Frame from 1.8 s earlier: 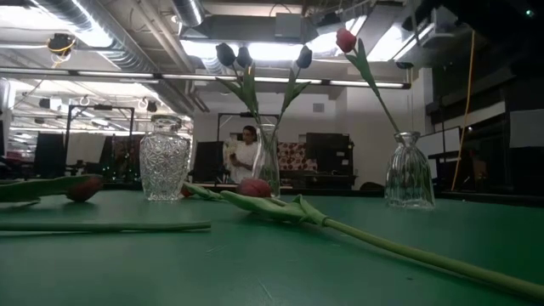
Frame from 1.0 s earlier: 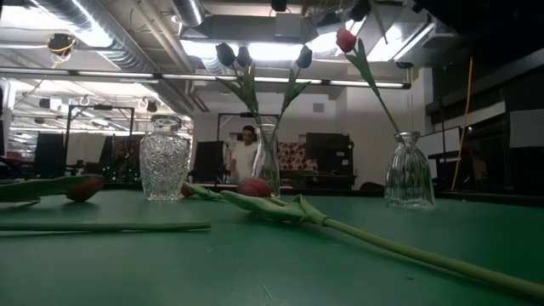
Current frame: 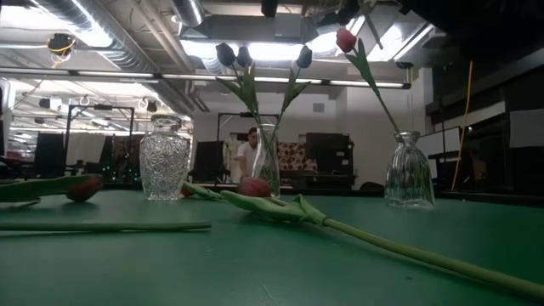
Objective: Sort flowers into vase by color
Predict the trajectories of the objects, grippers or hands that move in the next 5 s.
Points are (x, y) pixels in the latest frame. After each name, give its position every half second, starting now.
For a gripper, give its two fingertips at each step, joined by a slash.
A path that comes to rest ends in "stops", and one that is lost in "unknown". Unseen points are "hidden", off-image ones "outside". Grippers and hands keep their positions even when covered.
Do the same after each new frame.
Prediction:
red tulip with green stem: (371, 15) (341, 31) (324, 40) (318, 48) (313, 52) (305, 24) (382, 34) (408, 50) (416, 64) (400, 78) (398, 83)
robot's left gripper: outside outside (327, 13)/(327, 12) (322, 21)/(322, 20) (319, 27)/(320, 26) (293, 35)/(296, 25) outside outside outside outside outside
robot's right gripper: outside outside outside/(318, 6) outside/(301, 13) (303, 4)/(302, 5) (321, 3)/(321, 4) (390, 4)/(390, 4) (414, 32)/(414, 33) (412, 55)/(412, 55) (396, 76)/(396, 77) (392, 76)/(393, 82)

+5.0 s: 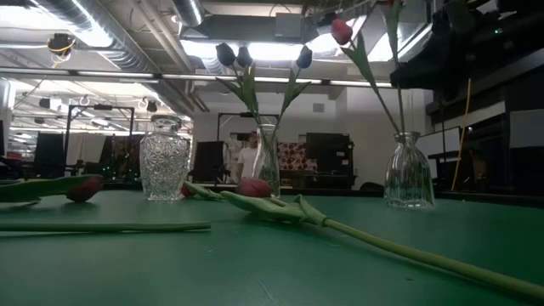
robot's right gripper: (392, 76)/(393, 82) (394, 66)/(396, 83) outside/(408, 16) outside outside (270, 34)/(288, 56) (256, 128)/(278, 138) (230, 158)/(252, 165) (226, 178)/(249, 176) (222, 180)/(244, 179) (230, 196)/(246, 195)

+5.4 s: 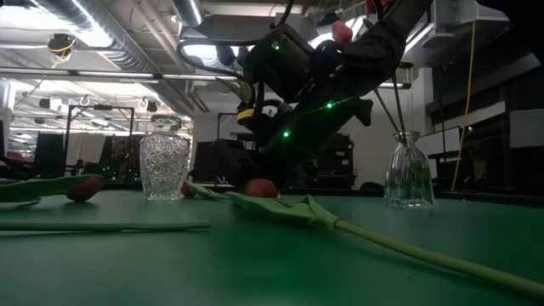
red tulip with green stem: (223, 196) (223, 192) (223, 102) hidden hidden hidden hidden hidden hidden hidden hidden
robot's right gripper: (236, 202)/(239, 202) (240, 194)/(241, 194) (243, 106)/(243, 106) outside outside outside outside outside outside outside outside

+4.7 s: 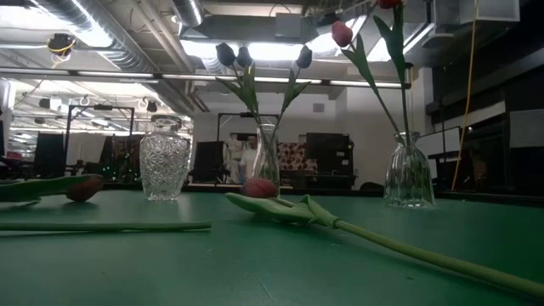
red tulip with green stem: hidden hidden hidden hidden hidden hidden (368, 17) (366, 35) (362, 44) (358, 51) (359, 53)
robot's left gripper: outside outside outside outside outside outside outside (352, 4)/(352, 3) (361, 24)/(362, 23) (358, 38)/(358, 38) (361, 37)/(361, 36)

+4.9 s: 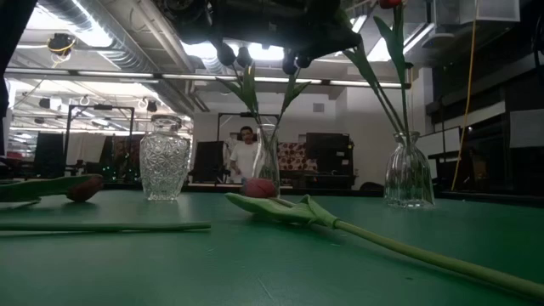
red tulip with green stem: (359, 53) (361, 56) (364, 67) (370, 69) (377, 68) (377, 69) (378, 70) (378, 70) (378, 70) (380, 70) (386, 70)
robot's left gripper: (360, 38)/(360, 37) (365, 36)/(366, 35) (366, 67)/(367, 67) (371, 63)/(372, 62) (367, 71)/(378, 63) (355, 90)/(367, 82) (342, 71)/(353, 62) (344, 64)/(355, 55) (347, 58)/(357, 49) (344, 64)/(355, 56) (339, 71)/(350, 63)

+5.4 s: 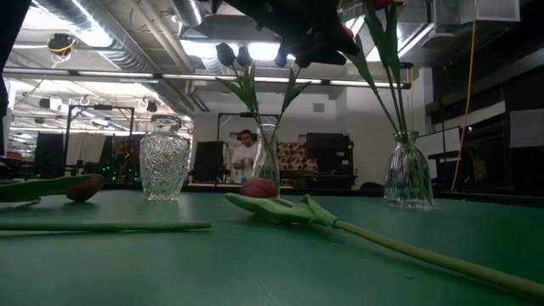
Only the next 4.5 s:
dark red tulip with broad leaves: (46, 190) (46, 190) (46, 190) (46, 190) (46, 190) (46, 190) (46, 190) (46, 190) (51, 193) (57, 194)
robot's left gripper: (346, 60)/(357, 51) (335, 42)/(344, 32) (330, 29)/(339, 17) outside outside (57, 109)/(63, 94) outside/(9, 154) outside (6, 193)/(13, 194) (10, 200)/(10, 200)
robot's right gripper: outside outside (386, 9)/(395, 12) outside (449, 12)/(452, 22) (451, 16)/(453, 27) (451, 15)/(453, 26) (452, 17)/(454, 28) stops

